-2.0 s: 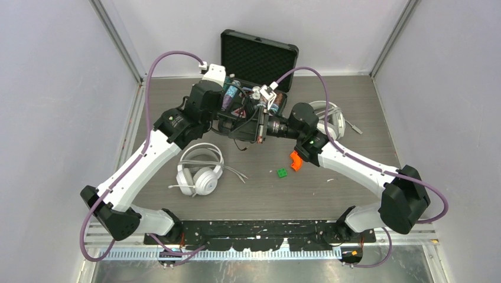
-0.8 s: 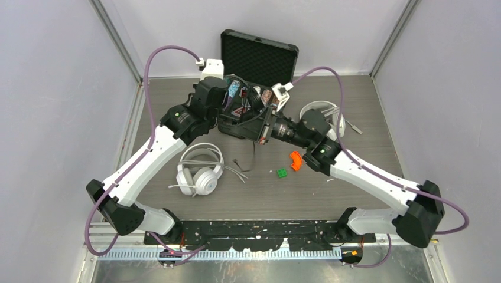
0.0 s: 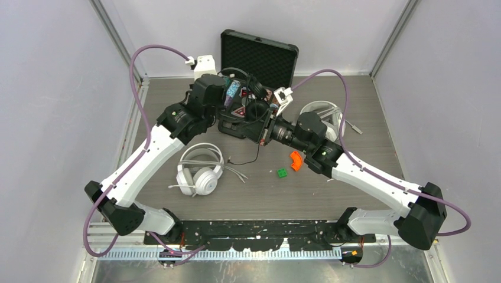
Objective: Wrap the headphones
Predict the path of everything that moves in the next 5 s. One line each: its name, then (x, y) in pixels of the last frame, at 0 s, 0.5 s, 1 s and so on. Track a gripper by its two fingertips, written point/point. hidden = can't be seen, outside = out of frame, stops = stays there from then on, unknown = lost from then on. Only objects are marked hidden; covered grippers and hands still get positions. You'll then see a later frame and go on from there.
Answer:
black headphones: (244, 96) (245, 95) (247, 95) (250, 94) (251, 91) (253, 88) (255, 85) (255, 83) stops
robot's left gripper: (214, 95)/(215, 95) (216, 97)/(217, 97) (219, 98)/(220, 98) (220, 97)/(221, 96) (224, 95)/(225, 95) (225, 96)/(226, 95) (229, 92)/(230, 91) stops
robot's right gripper: (237, 129)/(238, 128) (235, 128)/(236, 128) (228, 129)/(228, 129) (231, 130)/(231, 130) (237, 137)/(238, 137) (240, 145)/(241, 143) (241, 148)/(245, 143) (239, 153)/(245, 144) (240, 155)/(247, 145) (248, 158)/(255, 143) (249, 150)/(259, 133)

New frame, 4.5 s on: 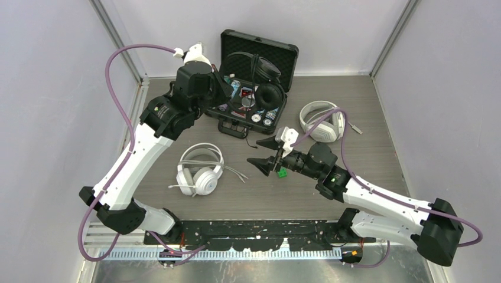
black headphones: (255, 80) (255, 80) (255, 81) (253, 83) (247, 80) (240, 85) (235, 111) (235, 137) (234, 136) (234, 134) (240, 123)
robot's left gripper: (231, 88)/(232, 88) (232, 90)/(233, 89) (233, 90)/(234, 90) (231, 90)/(232, 90) (220, 84)/(221, 84) (215, 83)/(216, 83) (221, 97)/(222, 97) (224, 114)/(225, 115) (218, 113)/(219, 114) (215, 109)/(216, 109) (213, 106)/(214, 107)
robot's right gripper: (248, 158)/(256, 142) (248, 149)/(259, 132) (242, 148)/(248, 136) (252, 145)/(253, 145) (259, 145)/(259, 145) (261, 147)/(261, 147) (265, 141)/(265, 141) (268, 138)/(268, 138) (261, 142)/(261, 142) (247, 130)/(247, 130) (243, 122)/(244, 123)

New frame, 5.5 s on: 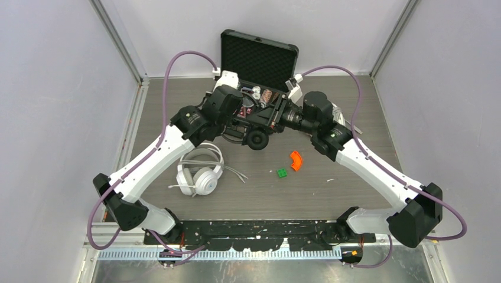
black headphones: (246, 123) (249, 116) (251, 110) (250, 105) (248, 101) (250, 103) stops
robot's left gripper: (219, 112)/(220, 112) (219, 107)/(220, 107) (222, 102)/(223, 102) (221, 97)/(223, 97) (217, 92)/(218, 92) (220, 93)/(221, 93) (221, 94)/(222, 94) (222, 94)/(223, 94) (223, 95)/(224, 95) (225, 96)/(226, 96) (224, 99)/(226, 99)
robot's right gripper: (247, 119)/(249, 120) (251, 114)/(254, 116) (252, 115)/(256, 116) (255, 133)/(260, 133) (279, 126)/(284, 122) (283, 103)/(293, 98) (273, 107)/(279, 106) (275, 109)/(275, 109) (263, 112)/(263, 112) (259, 109)/(259, 109) (257, 109)/(257, 109)

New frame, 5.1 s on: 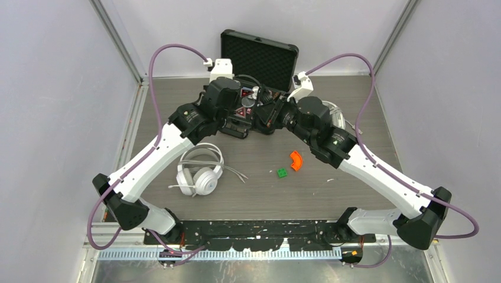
black headphones: (254, 104) (254, 103) (258, 106) (258, 107) (258, 107) (258, 108) (258, 108) (258, 109) (258, 116) (261, 141) (265, 167)
robot's left gripper: (225, 99)/(226, 99) (224, 99)/(225, 99) (230, 101)/(231, 101) (231, 103)/(232, 104) (231, 103)/(232, 103) (231, 104)/(232, 104) (231, 105)/(232, 105) (231, 105)/(232, 105) (232, 106)/(233, 106) (237, 136)/(238, 137) (251, 159)/(252, 159)
robot's right gripper: (256, 109)/(258, 109) (268, 112)/(273, 113) (278, 114)/(283, 114) (266, 112)/(271, 113) (269, 108)/(271, 108) (263, 111)/(263, 111) (263, 114)/(263, 114) (266, 113)/(269, 113) (269, 115)/(274, 116) (301, 119)/(314, 118) (309, 124)/(323, 124)

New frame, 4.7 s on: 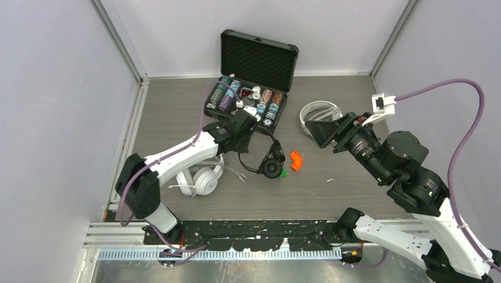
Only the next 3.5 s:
black headphones: (262, 154) (266, 174) (265, 188) stops
robot's left gripper: (243, 147)/(243, 147) (252, 163)/(253, 163) (254, 172)/(255, 172) (254, 170)/(257, 174) (257, 147)/(269, 159) (225, 115)/(251, 125) (196, 127)/(223, 133) (195, 130)/(222, 136)
robot's right gripper: (305, 121)/(319, 120) (313, 124)/(327, 124) (315, 124)/(329, 124) (314, 125)/(329, 125) (300, 136)/(318, 136) (302, 140)/(323, 143) (317, 131)/(338, 136) (321, 129)/(340, 135)

